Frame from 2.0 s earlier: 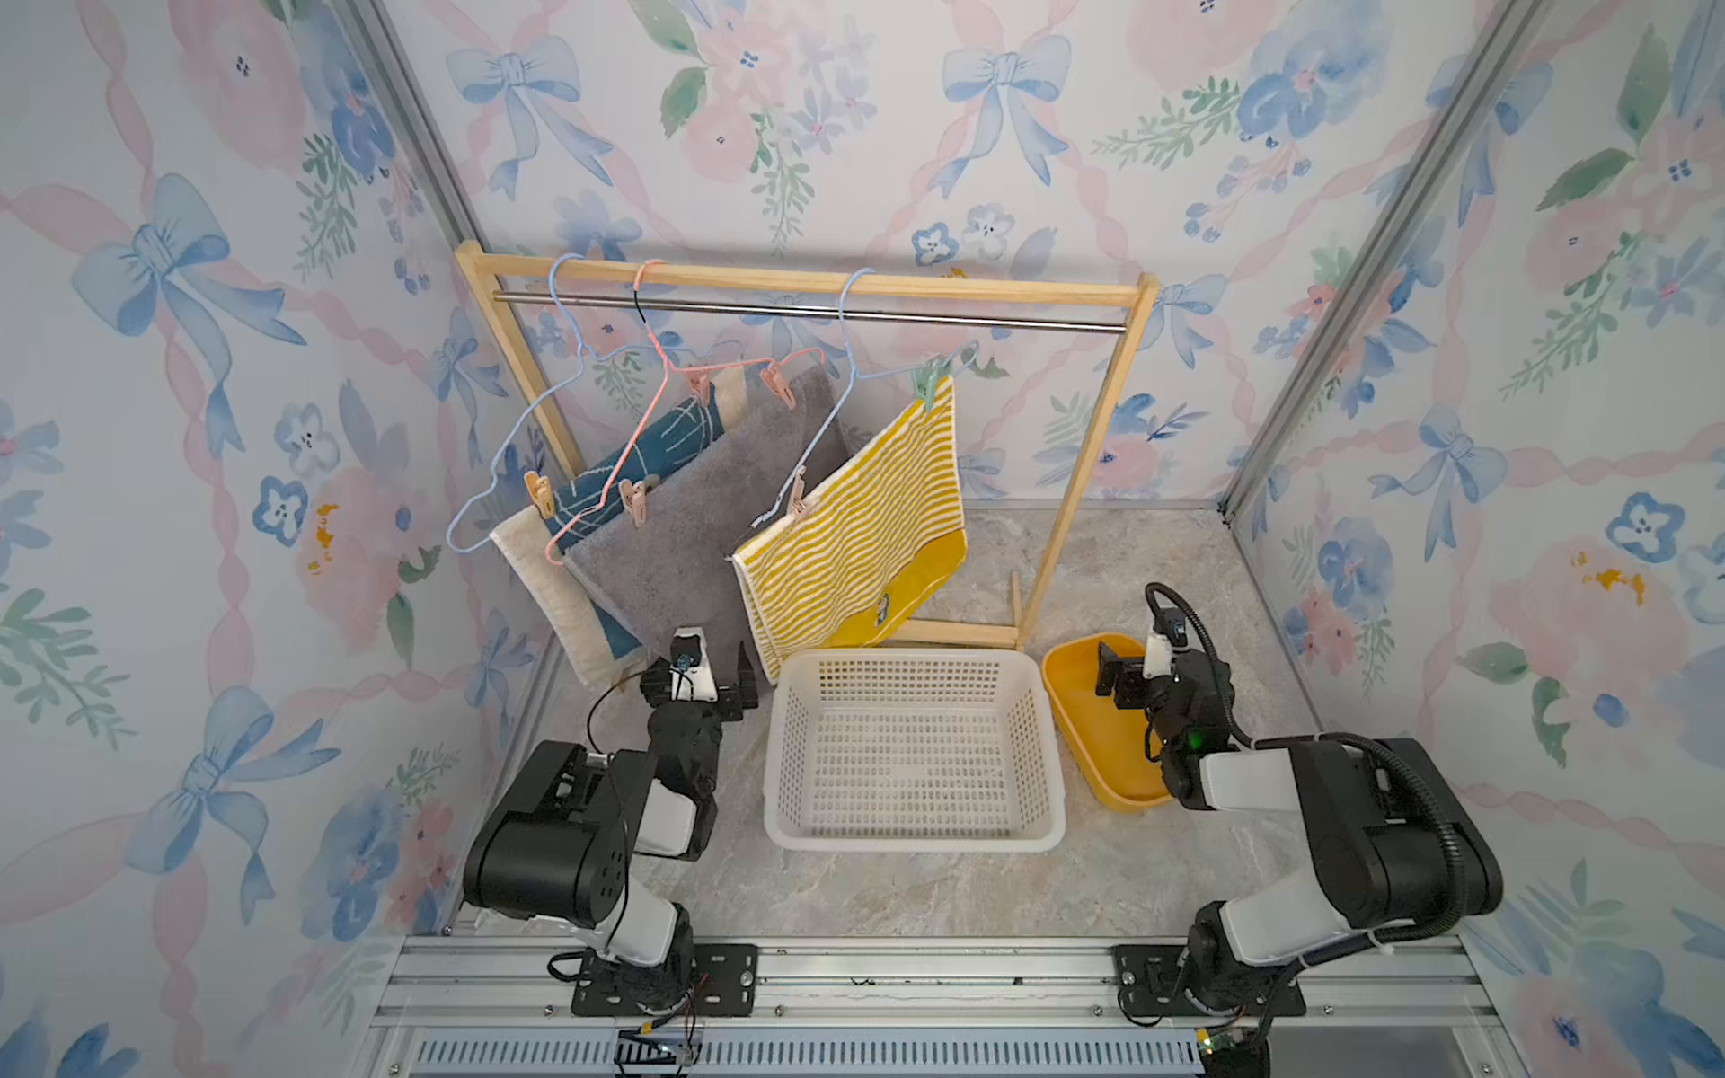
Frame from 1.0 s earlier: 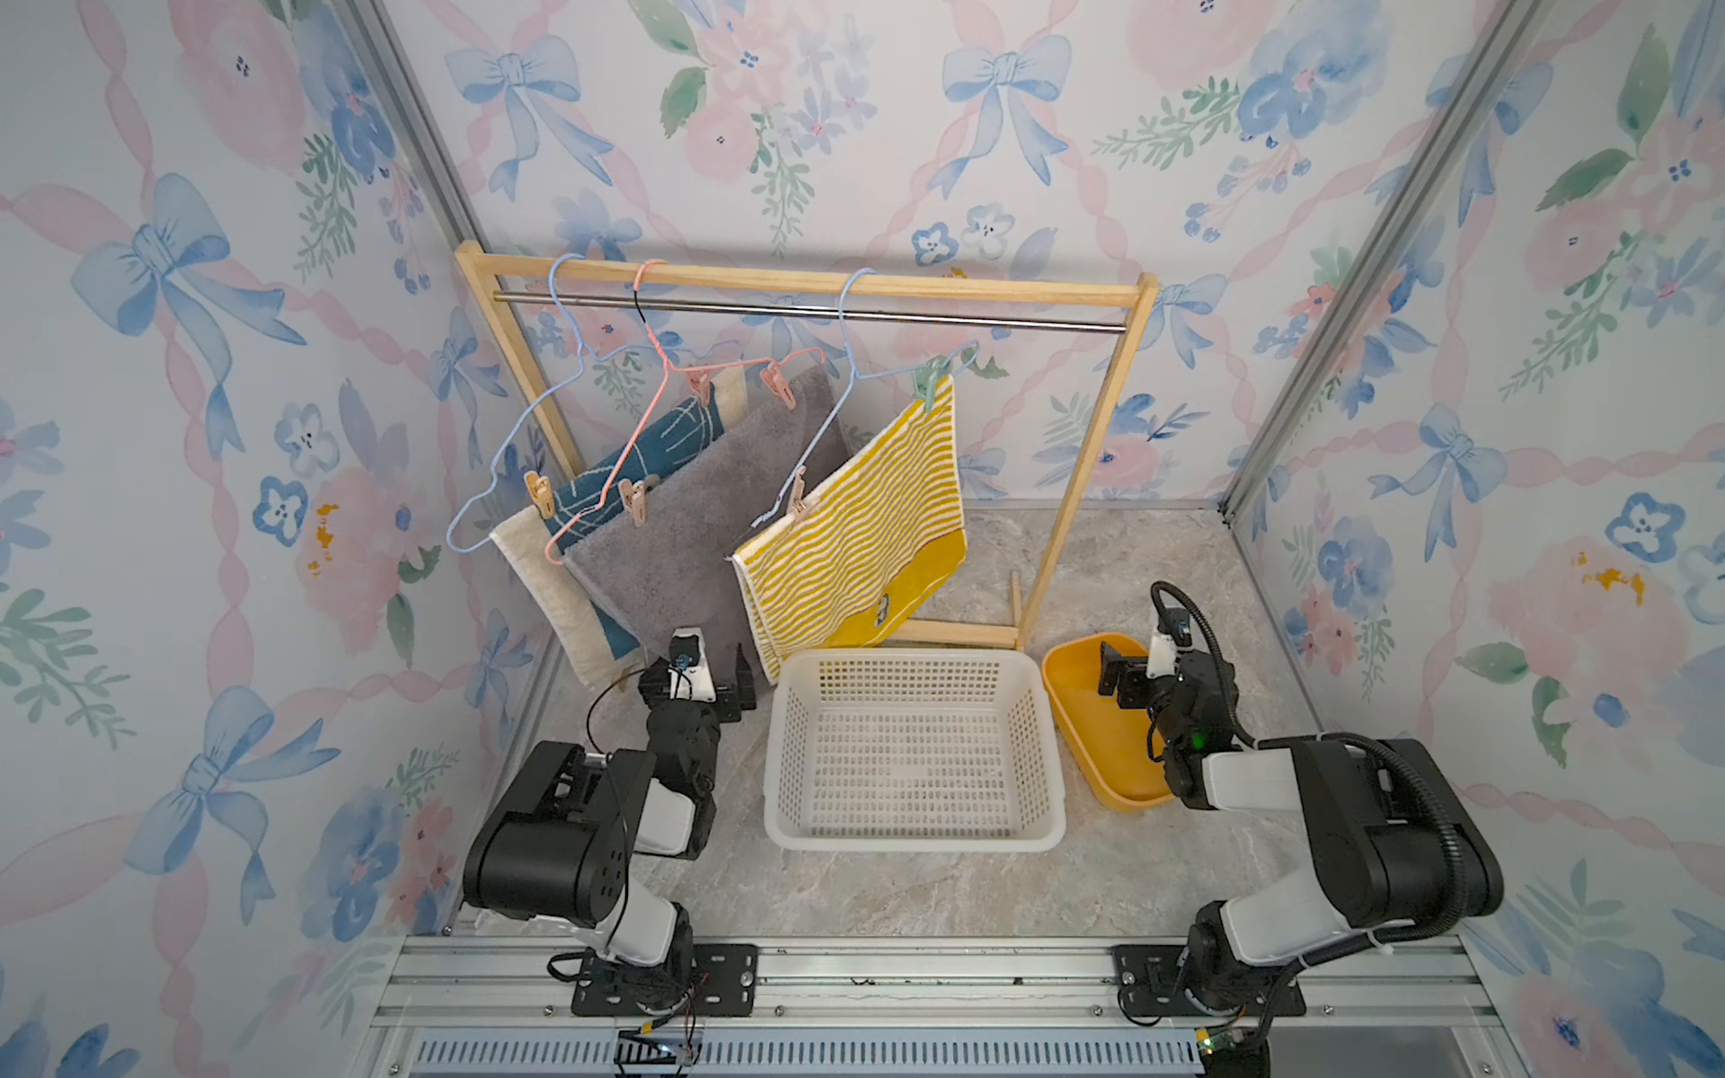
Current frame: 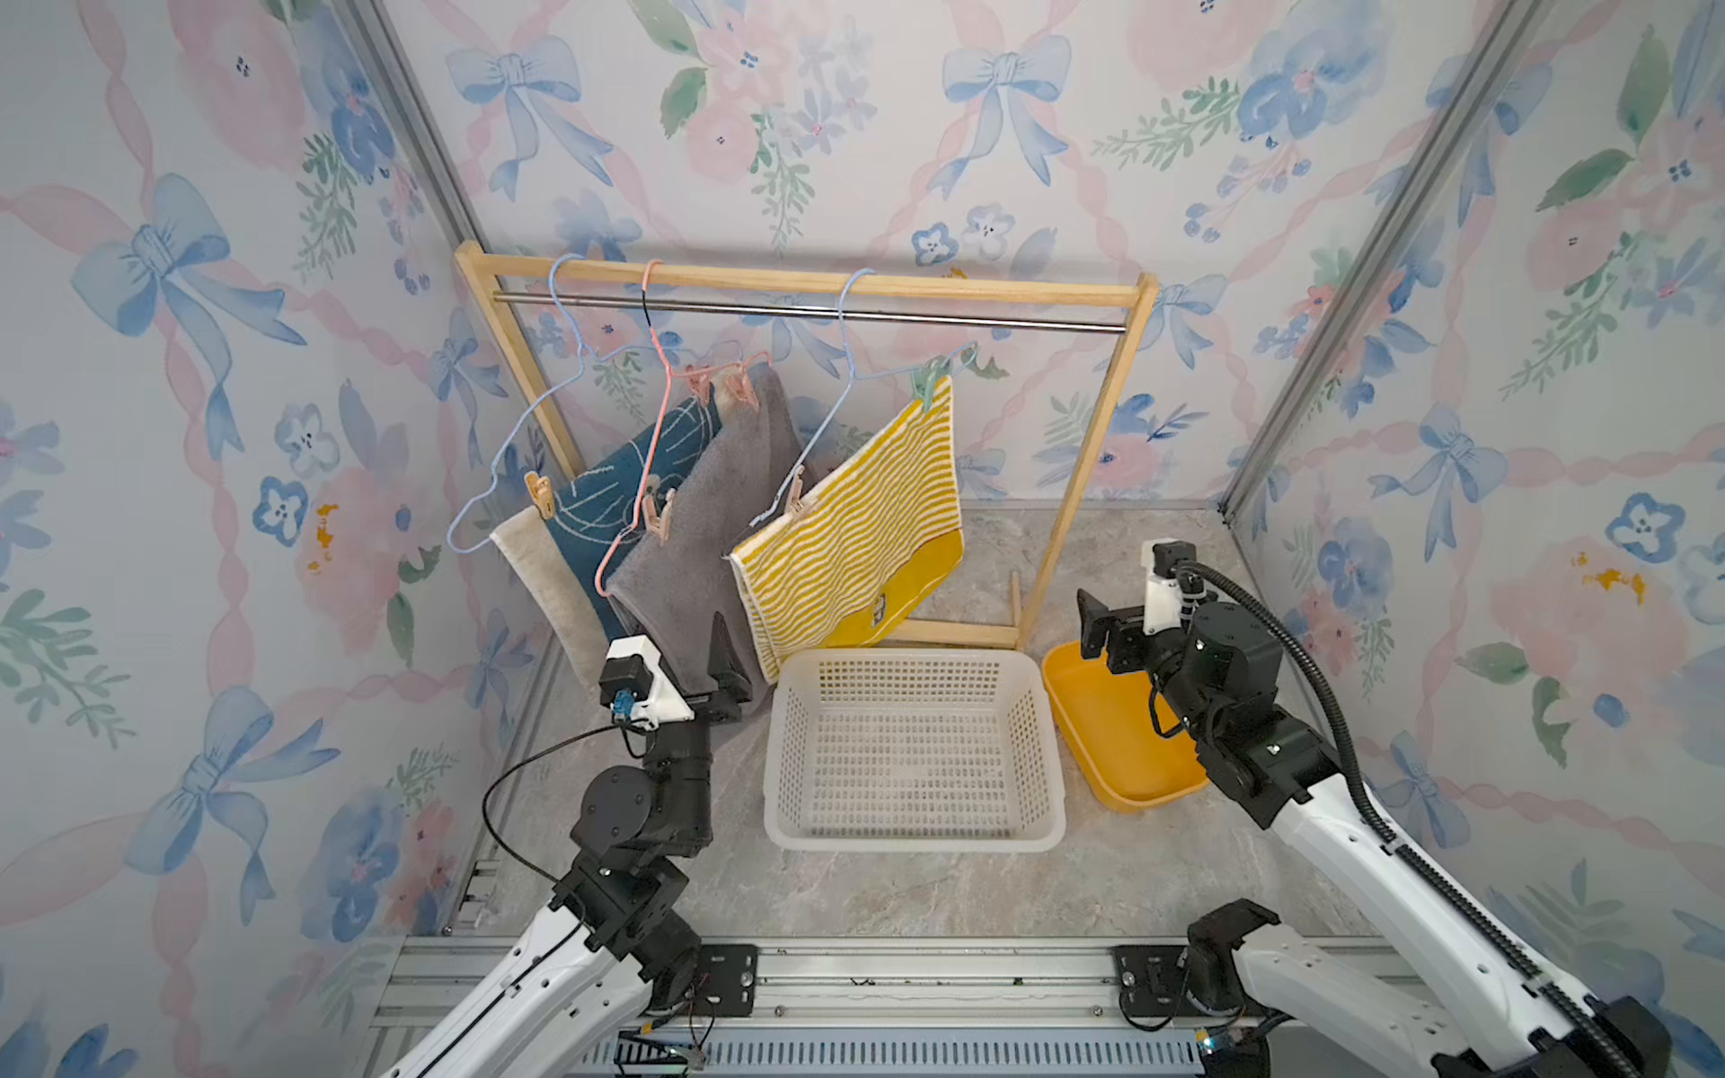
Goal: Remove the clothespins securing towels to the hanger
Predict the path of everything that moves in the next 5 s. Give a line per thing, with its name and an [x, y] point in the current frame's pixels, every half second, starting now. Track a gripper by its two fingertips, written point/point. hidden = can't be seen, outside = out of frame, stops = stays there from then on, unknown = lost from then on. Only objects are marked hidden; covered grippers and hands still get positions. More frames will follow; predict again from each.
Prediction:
yellow striped towel: [860, 547] [865, 547] [862, 547] [858, 547] [880, 549] [863, 522] [802, 569] [776, 634] [780, 670] [823, 688] [862, 684]
light blue wire hanger: [846, 410] [852, 410] [849, 410] [847, 410] [866, 395] [855, 351] [825, 386] [824, 466] [840, 534] [872, 573] [899, 579]
green clothespin: [927, 383] [927, 383] [927, 383] [927, 383] [967, 401] [969, 372] [936, 422] [947, 507] [989, 566] [1025, 608] [1040, 625]
robot's left gripper: [647, 625]/[721, 614] [725, 462]/[811, 489] [766, 344]/[822, 389] [810, 415]/[836, 443] [835, 424]/[837, 427] [806, 367]/[810, 370] [757, 394]/[761, 398] [788, 467]/[790, 469] [821, 473]/[823, 477] [895, 513]/[896, 517] [918, 516]/[920, 520]
robot's right gripper: [1080, 593]/[1156, 581] [997, 611]/[1065, 579] [983, 607]/[1048, 569] [980, 621]/[1043, 583] [978, 626]/[1040, 588] [977, 624]/[1040, 587] [990, 625]/[1056, 590] [1034, 614]/[1106, 591] [1064, 608]/[1137, 593] [1078, 537]/[1130, 547] [1070, 574]/[1088, 614]

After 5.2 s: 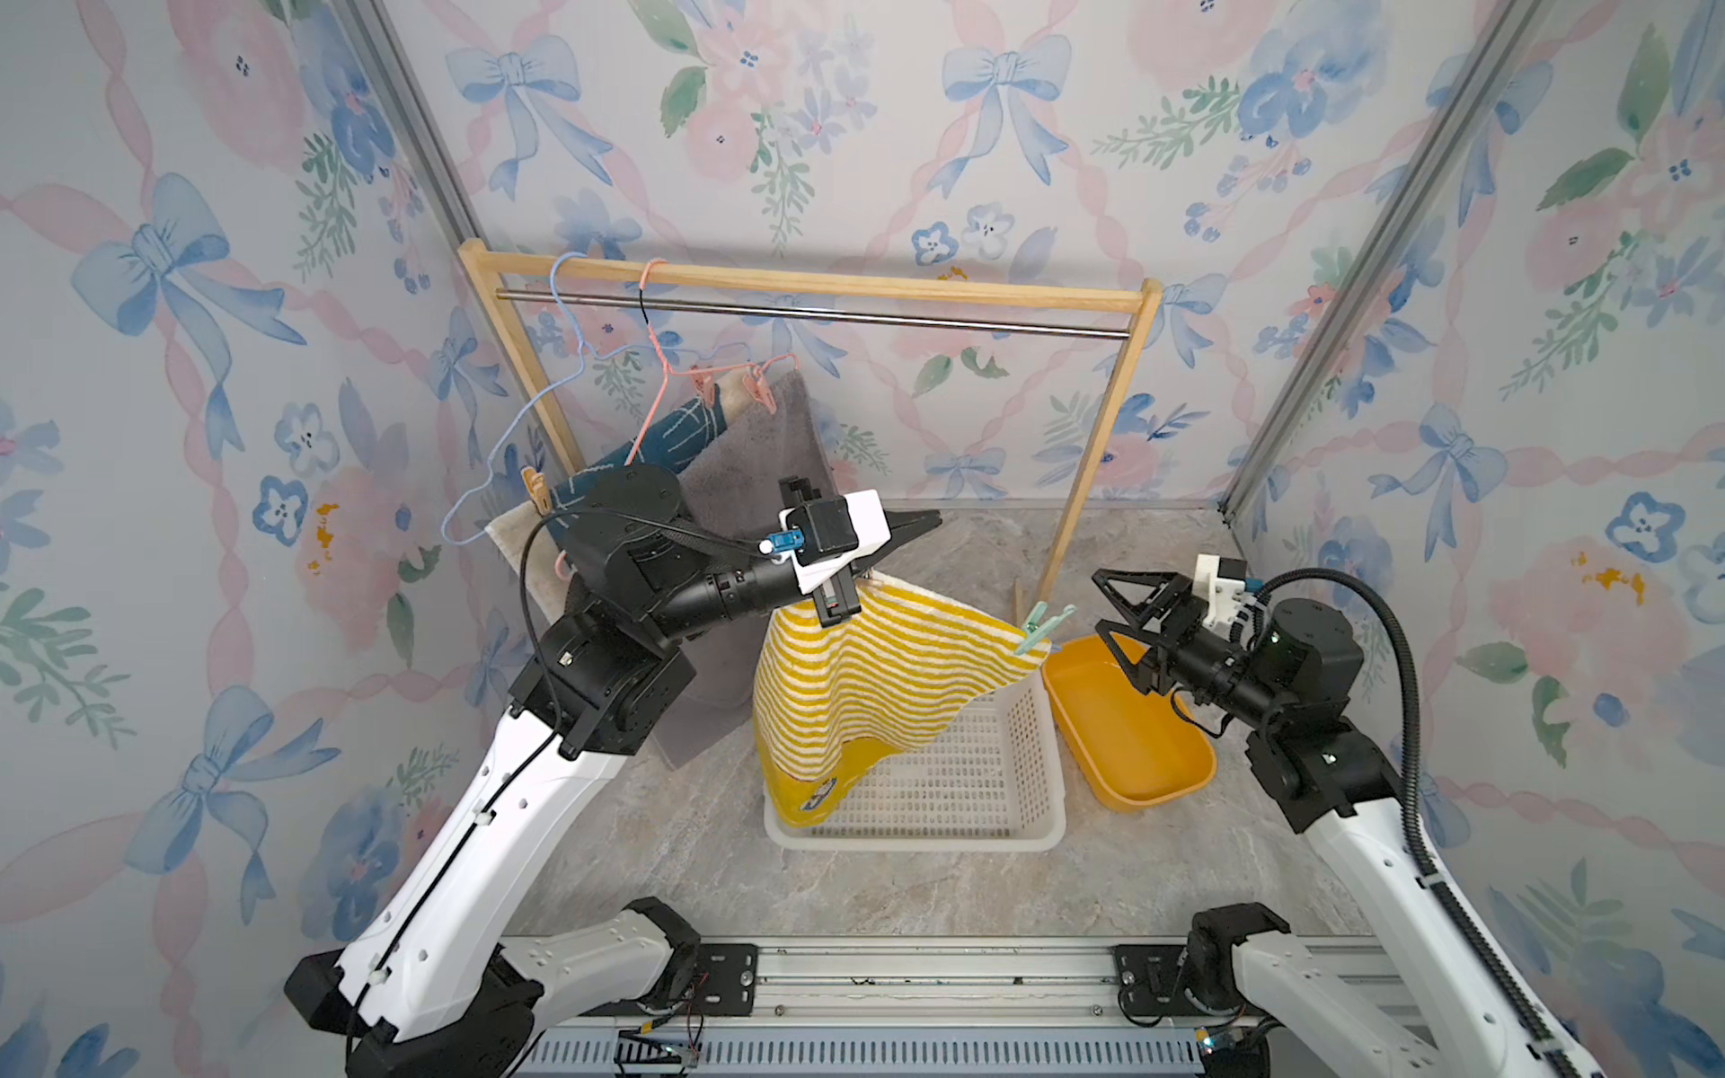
yellow striped towel: [868, 679] [884, 679] [883, 683] [877, 703] [909, 722] [948, 700] [958, 687] [961, 680] [959, 669] [951, 661] [933, 651]
light blue wire hanger: [906, 577] [917, 577] [918, 583] [911, 601] [912, 620] [910, 605] [906, 600] [908, 585] [911, 567] [910, 554] [905, 544]
green clothespin: [1040, 628] [1049, 615] [1049, 626] [1041, 632] [1045, 625] [1031, 590] [1021, 573] [1016, 560] [1012, 544] [1004, 529] [984, 517]
pink clothespin: hidden hidden hidden hidden [812, 691] [830, 691] [839, 706] [844, 689] [846, 672] [841, 659] [824, 638]
robot's left gripper: [936, 516]/[937, 520] [950, 518]/[951, 522] [953, 527]/[955, 530] [945, 556]/[946, 559] [924, 552]/[946, 615] [859, 490]/[902, 558] [832, 491]/[869, 532] [814, 534]/[851, 560] [851, 560]/[886, 578] [884, 554]/[886, 555] [874, 541]/[875, 543]
robot's right gripper: [1095, 575]/[1097, 623] [1078, 611]/[1075, 658] [1044, 622]/[1044, 651] [1044, 609]/[1043, 612] [1076, 574]/[1075, 576] [1068, 516]/[1067, 518] [1057, 491]/[1056, 492] [1068, 472]/[1067, 472] [1063, 457]/[1063, 457] [1071, 446]/[1070, 446] [1003, 495]/[1027, 494]

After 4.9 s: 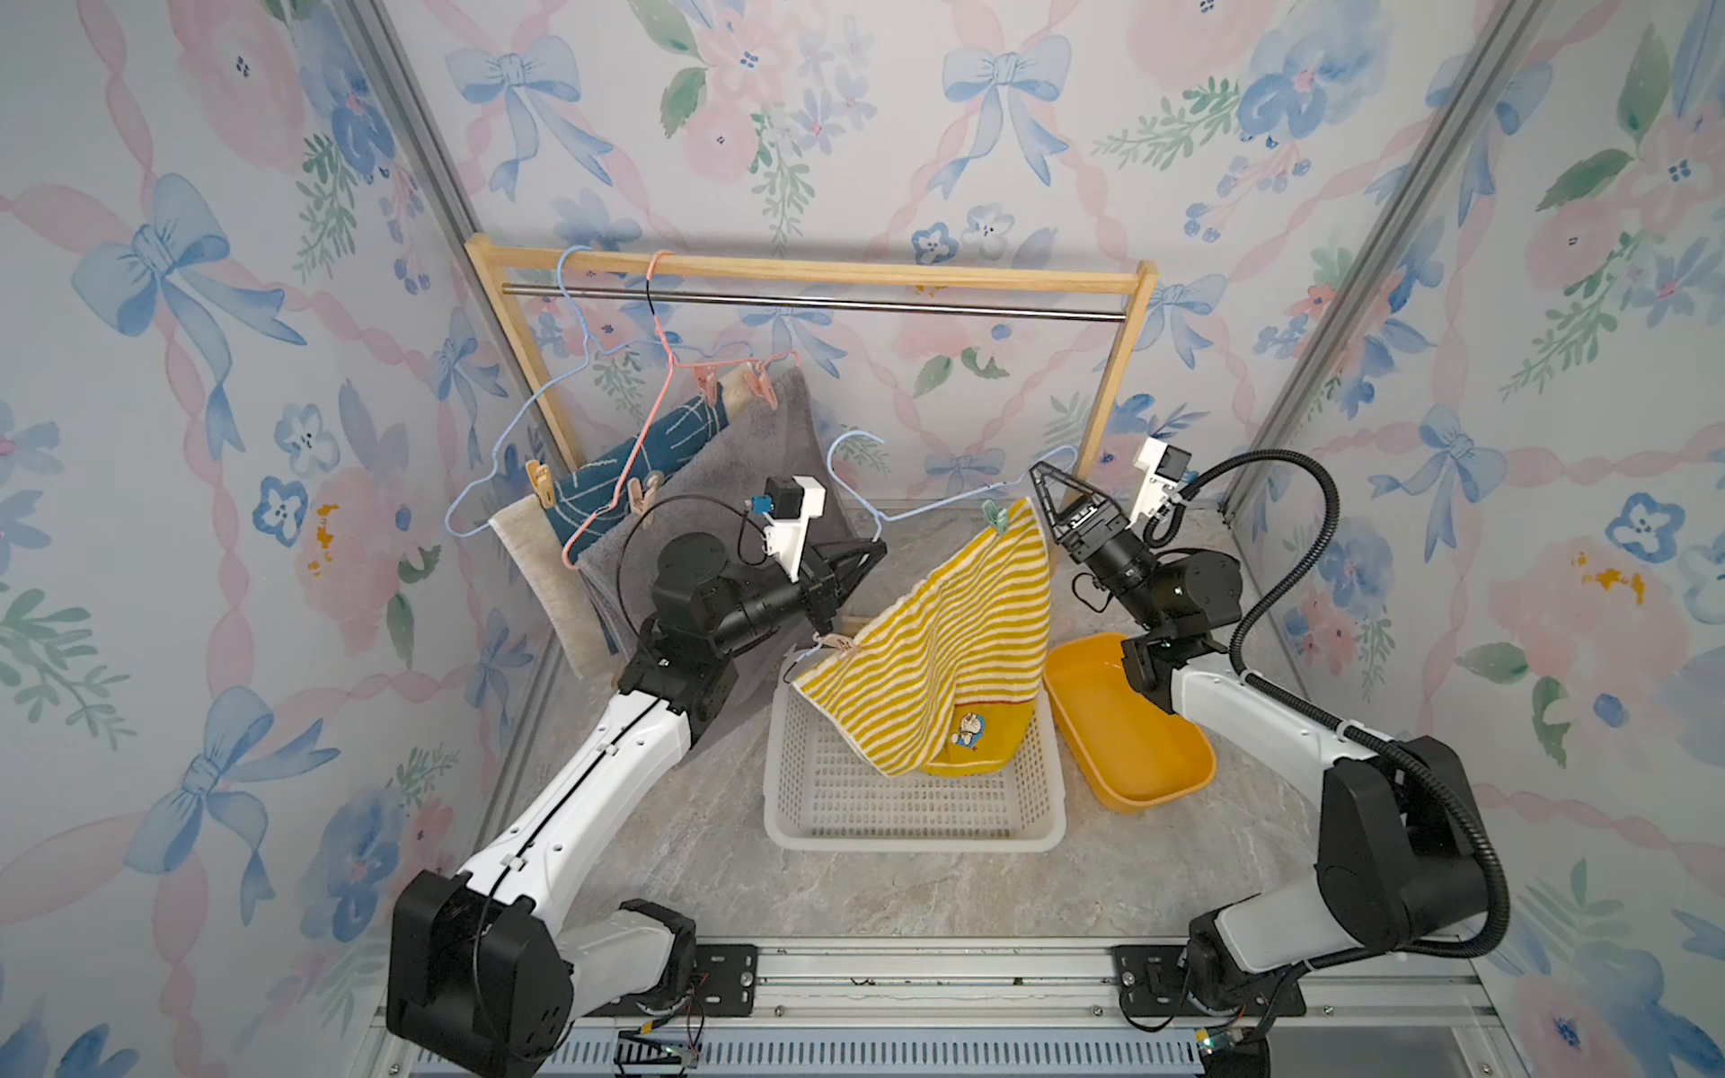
yellow striped towel: [943, 655] [919, 666] [909, 694] stops
light blue wire hanger: [908, 544] [908, 556] [917, 597] [923, 631] stops
green clothespin: [995, 515] [980, 547] [987, 617] [991, 671] [989, 687] stops
pink clothespin: [833, 641] [813, 647] [816, 676] [825, 702] [830, 717] stops
robot's left gripper: [881, 546]/[882, 547] [878, 564]/[880, 566] [887, 590]/[889, 592] [906, 633]/[908, 635] [908, 635]/[909, 637] [915, 640]/[917, 642] stops
robot's right gripper: [1036, 467]/[1038, 465] [1032, 554]/[1090, 538] [1067, 633]/[1133, 609] [1005, 684]/[1057, 643] [1023, 662]/[1086, 676] [992, 692]/[1018, 739] [992, 689]/[1004, 736] [998, 669]/[1007, 715] [994, 656]/[1003, 701] [994, 668]/[1000, 693] [995, 680]/[997, 688]

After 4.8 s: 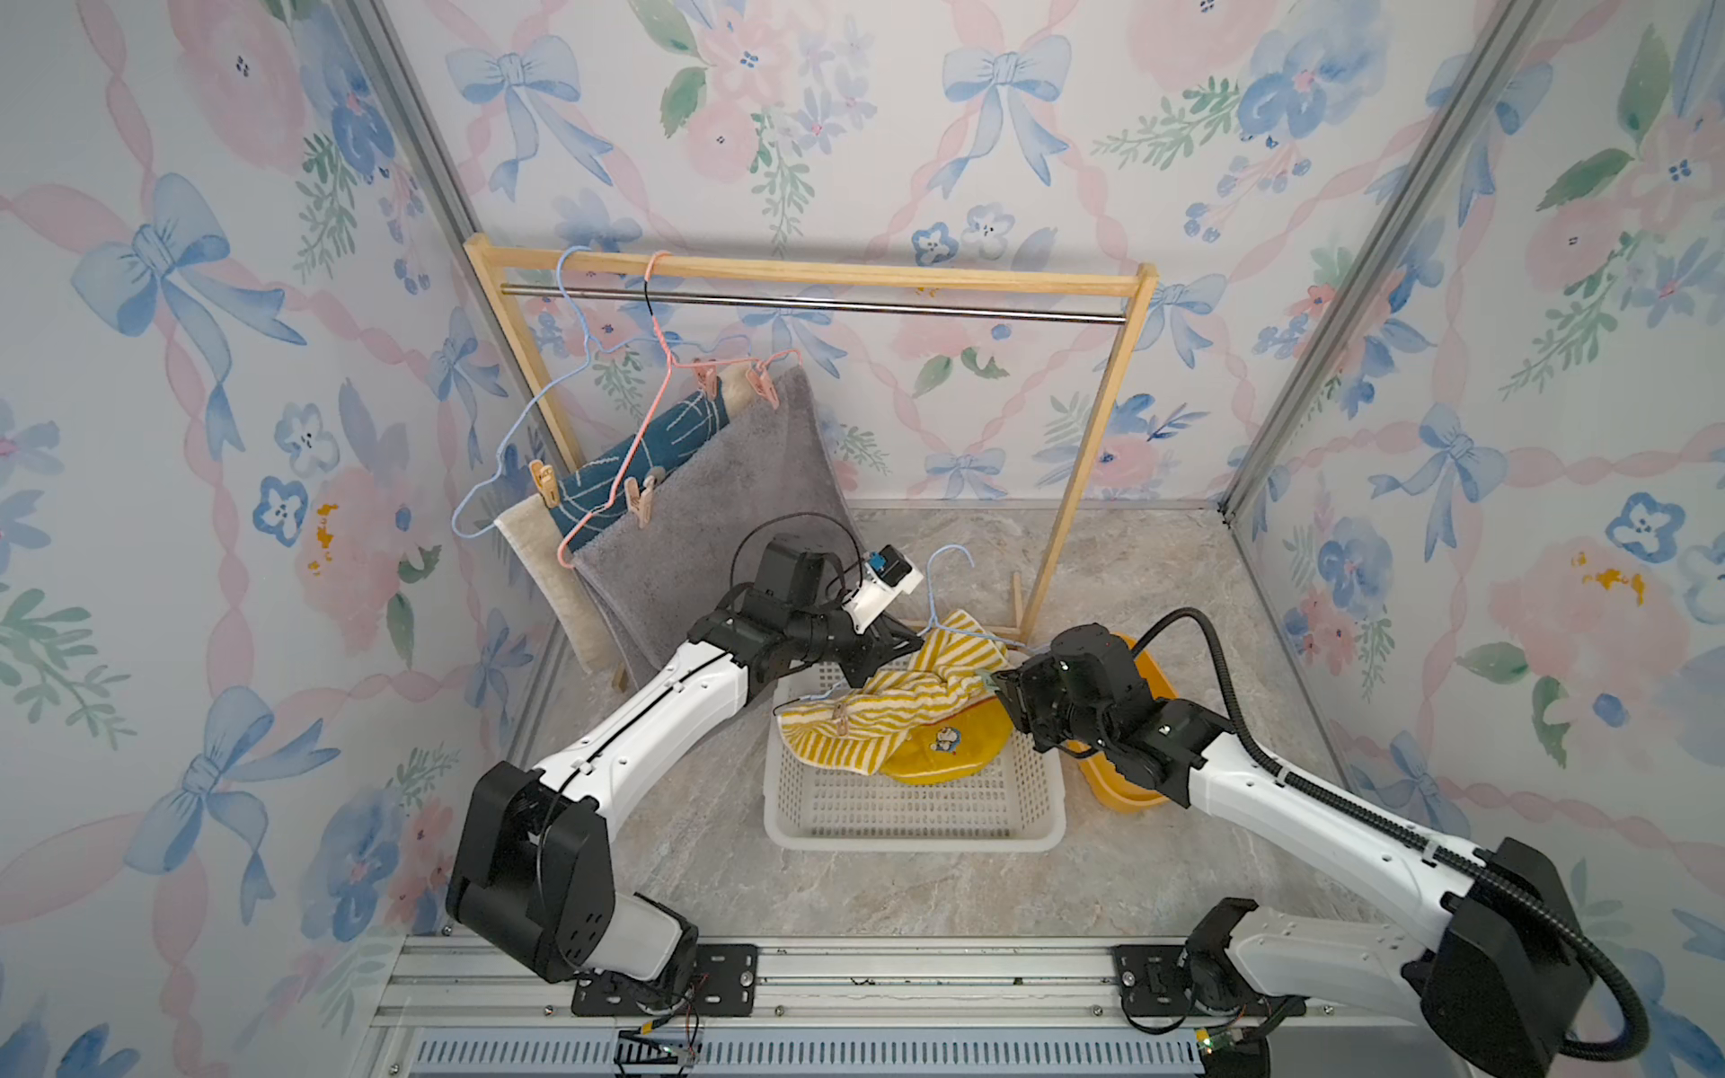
green clothespin: [995, 685] [997, 685] [1049, 680] [1126, 703] [1100, 681] [1083, 681] [1083, 701] stops
robot's right gripper: [996, 674]/[999, 688] [1000, 678]/[1003, 687] [1041, 680]/[1044, 689] [1153, 705]/[1156, 714] [1097, 691]/[1103, 698] [1075, 685]/[1096, 701] [1099, 658]/[1149, 691] [1134, 636]/[1205, 660] [1171, 650]/[1246, 677] [987, 736]/[1034, 676] [885, 769]/[902, 694]

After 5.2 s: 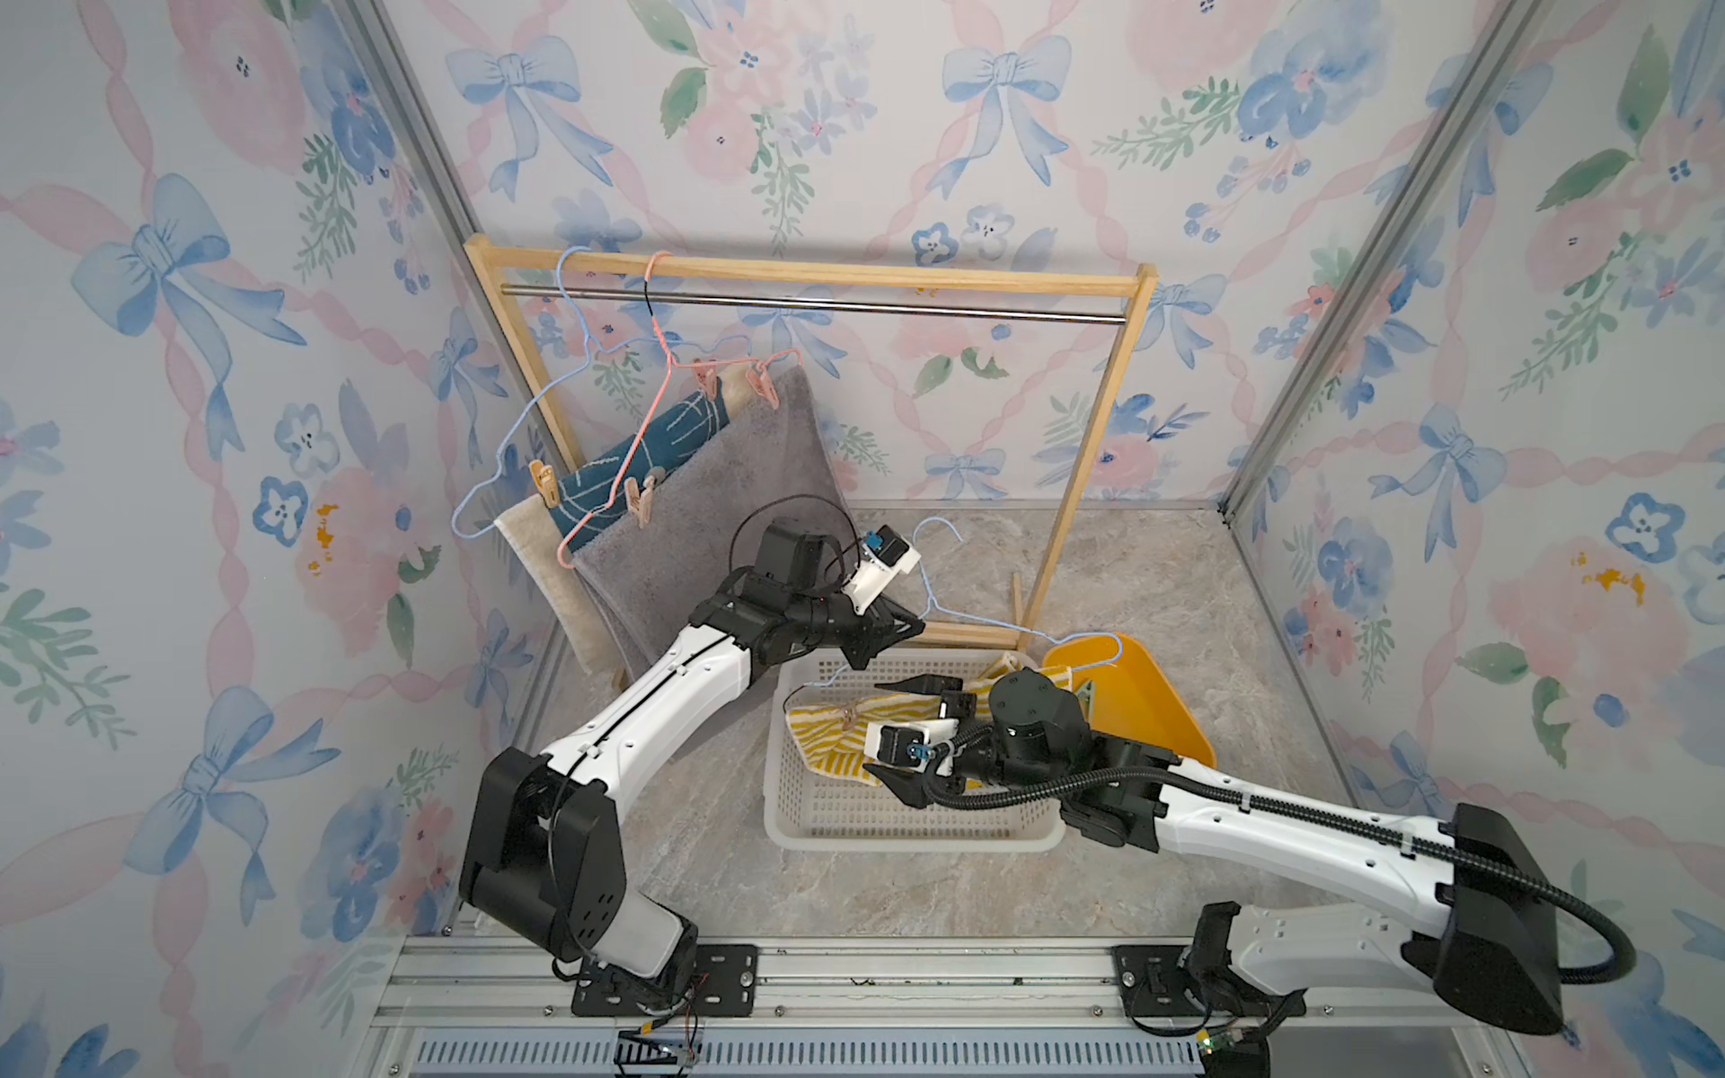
pink clothespin: [846, 717] [846, 717] [846, 717] [844, 715] [840, 712] [842, 711] [858, 691] [927, 648] [1101, 632] [1127, 680] [1113, 710]
robot's right gripper: [865, 766]/[876, 689] [838, 768]/[838, 709] [833, 753]/[832, 702] [838, 738]/[836, 710] [833, 720]/[833, 707] [833, 714]/[833, 701] [843, 684]/[846, 670] [910, 648]/[917, 635] [1164, 588]/[1177, 587] [1125, 670]/[1137, 671] [1106, 707]/[1119, 707]

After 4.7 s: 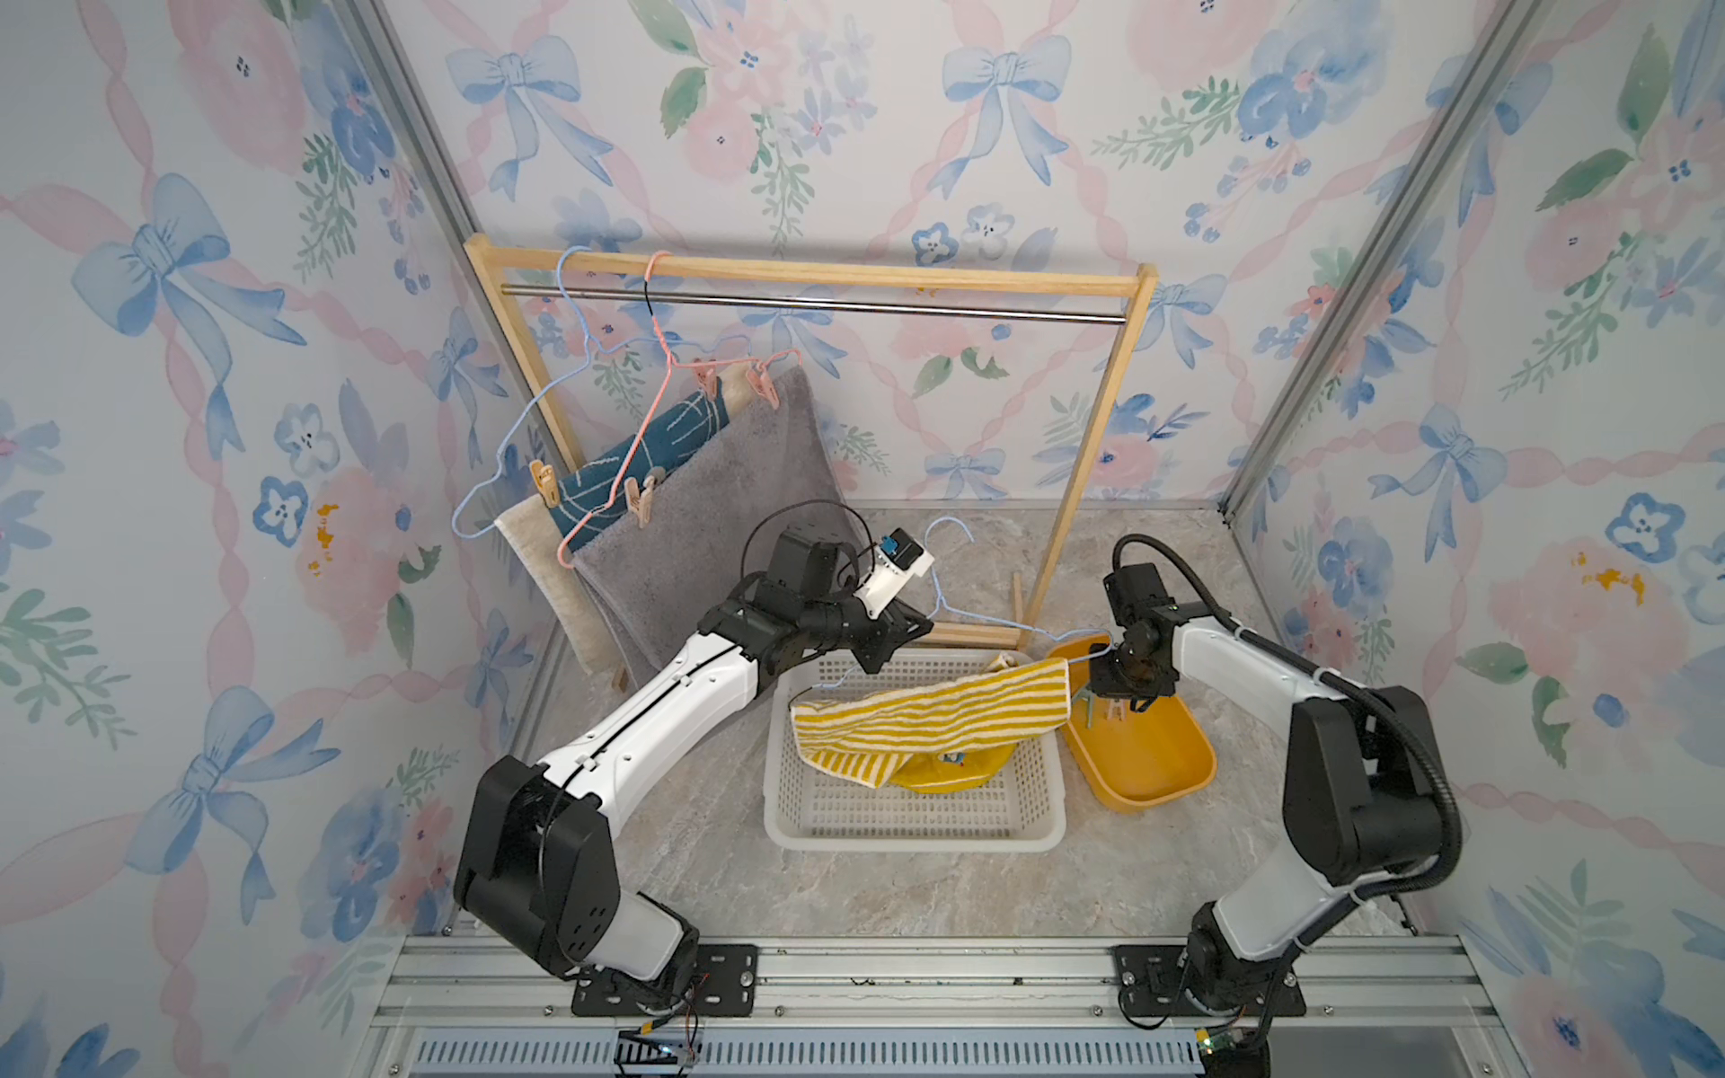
yellow striped towel: [930, 725] [930, 725] [930, 725] [930, 725] [929, 725] [928, 725] [921, 723] [924, 694] [947, 649] [974, 601] [987, 552]
light blue wire hanger: [943, 631] [943, 631] [943, 631] [943, 631] [943, 631] [943, 631] [942, 631] [934, 610] [920, 579] [889, 556] [849, 542]
robot's left gripper: [928, 625]/[929, 627] [927, 624]/[928, 626] [925, 623]/[927, 625] [924, 622]/[925, 624] [925, 624]/[926, 626] [925, 625]/[926, 626] [924, 626]/[926, 628] [915, 600]/[917, 602] [907, 577]/[909, 578] [889, 548]/[890, 549] [828, 515]/[830, 516]
robot's right gripper: [1108, 686]/[1119, 687] [1100, 700]/[1133, 701] [1133, 582]/[1181, 578] [959, 704]/[980, 663] [922, 707]/[933, 673] [915, 689]/[915, 687] [926, 669]/[927, 667] [963, 617]/[965, 614] [989, 545]/[991, 542] [1010, 462]/[1013, 459] [1045, 395]/[1048, 392]

